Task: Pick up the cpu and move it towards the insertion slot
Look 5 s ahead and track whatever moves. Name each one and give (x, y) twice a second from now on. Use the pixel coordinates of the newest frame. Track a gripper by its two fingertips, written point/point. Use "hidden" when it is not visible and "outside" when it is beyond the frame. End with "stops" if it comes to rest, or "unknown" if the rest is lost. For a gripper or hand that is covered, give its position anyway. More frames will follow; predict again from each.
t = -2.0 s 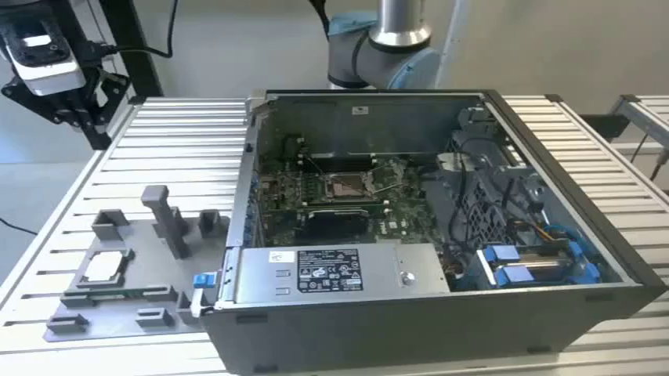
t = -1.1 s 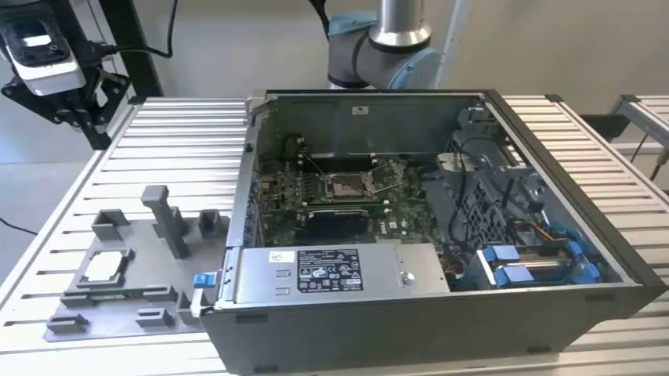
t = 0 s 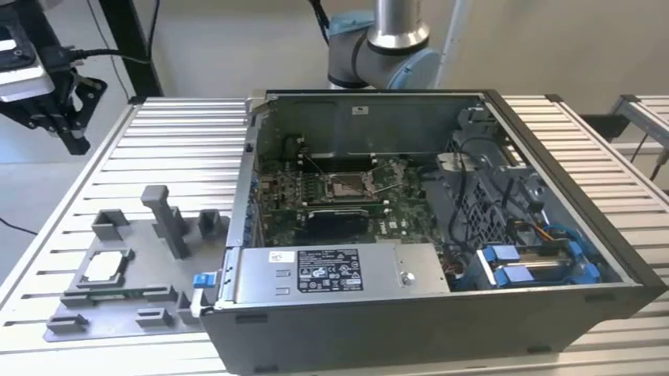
gripper: (79, 143)/(79, 143) (62, 154)/(62, 154) (58, 164)/(58, 164) (60, 166)/(60, 166) (60, 166)/(60, 166) (94, 158)/(15, 159) (94, 158)/(15, 159) (94, 158)/(15, 159) (95, 161)/(17, 162) (98, 167)/(21, 168) (101, 172)/(25, 174)

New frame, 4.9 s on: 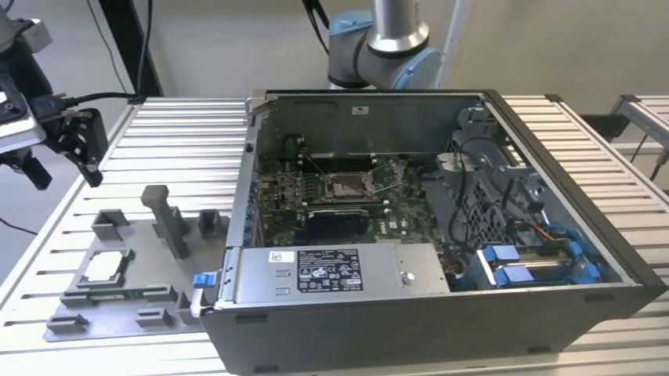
gripper: (100, 171)/(24, 172) (103, 177)/(28, 178) (105, 182)/(32, 183) (107, 186)/(35, 188) (109, 191)/(38, 193) (112, 195)/(41, 197) (113, 199)/(44, 201) (111, 203)/(42, 205) (110, 208)/(42, 209) (111, 214)/(44, 214) (111, 221)/(43, 221)

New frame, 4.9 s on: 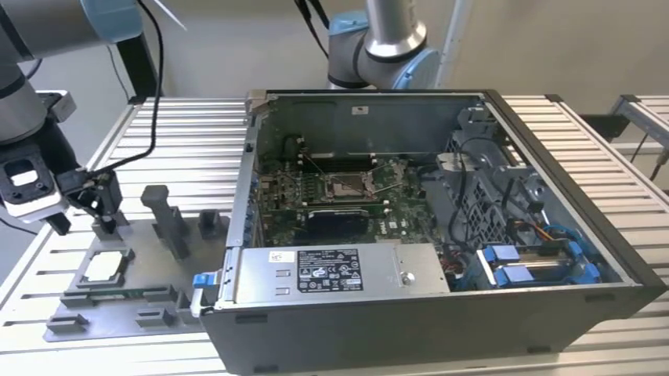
gripper: (111, 219)/(43, 220) (112, 226)/(45, 226) (112, 234)/(45, 235) (114, 239)/(48, 240) (116, 242)/(51, 243) (117, 244)/(52, 246) (118, 248)/(54, 249) (120, 251)/(57, 253) (121, 254)/(58, 255) stops

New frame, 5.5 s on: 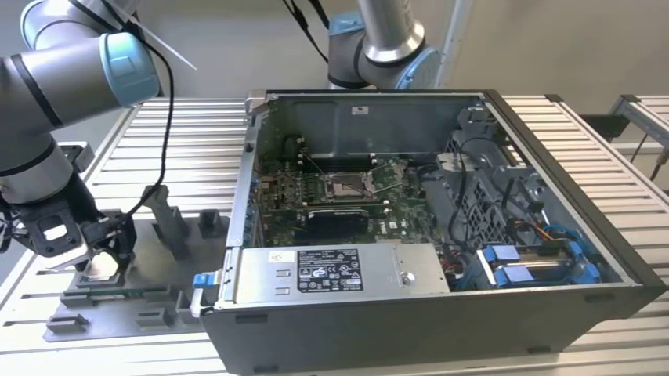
silver square CPU: (103, 266) (103, 265) (102, 264) (100, 262) (94, 255) (88, 245) (81, 235) (75, 229) (69, 224) (64, 219) (55, 210)
gripper: (123, 256)/(60, 258) (123, 256)/(60, 258) (95, 262)/(95, 262) (94, 260)/(94, 260) (89, 252)/(89, 252) (83, 243)/(83, 243) (76, 233)/(76, 233) (75, 231)/(75, 231) (72, 227)/(72, 227) (65, 216)/(65, 216) (57, 204)/(57, 204)

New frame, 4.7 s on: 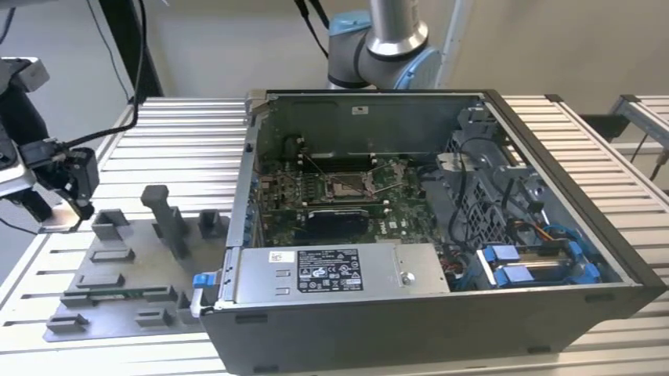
silver square CPU: (62, 217) (51, 205) (41, 192) (29, 178) (16, 160) (17, 154) (24, 151) (45, 151) (67, 150) (88, 149) (109, 149)
gripper: (62, 211)/(62, 211) (53, 199)/(53, 199) (45, 186)/(45, 186) (35, 173)/(35, 173) (25, 158)/(25, 158) (18, 146)/(18, 146) (32, 146)/(32, 146) (55, 146)/(55, 146) (78, 146)/(78, 146) (97, 146)/(97, 146) (117, 146)/(117, 146)

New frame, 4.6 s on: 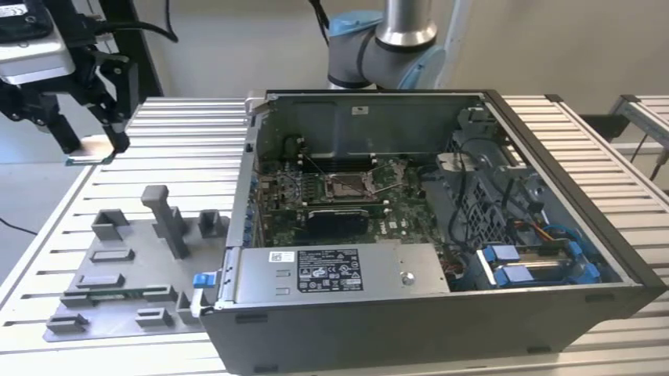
silver square CPU: (92, 149) (113, 149) (135, 148) (156, 148) (175, 147) (190, 147) (193, 147) (197, 147) (205, 147) (213, 147) (220, 146)
gripper: (100, 146)/(100, 146) (122, 146)/(122, 146) (143, 147)/(143, 147) (159, 147)/(159, 147) (178, 147)/(178, 147) (195, 147)/(195, 147) (199, 147)/(199, 147) (199, 147)/(199, 147) (200, 147)/(200, 147) (208, 147)/(208, 147) (220, 147)/(220, 147)

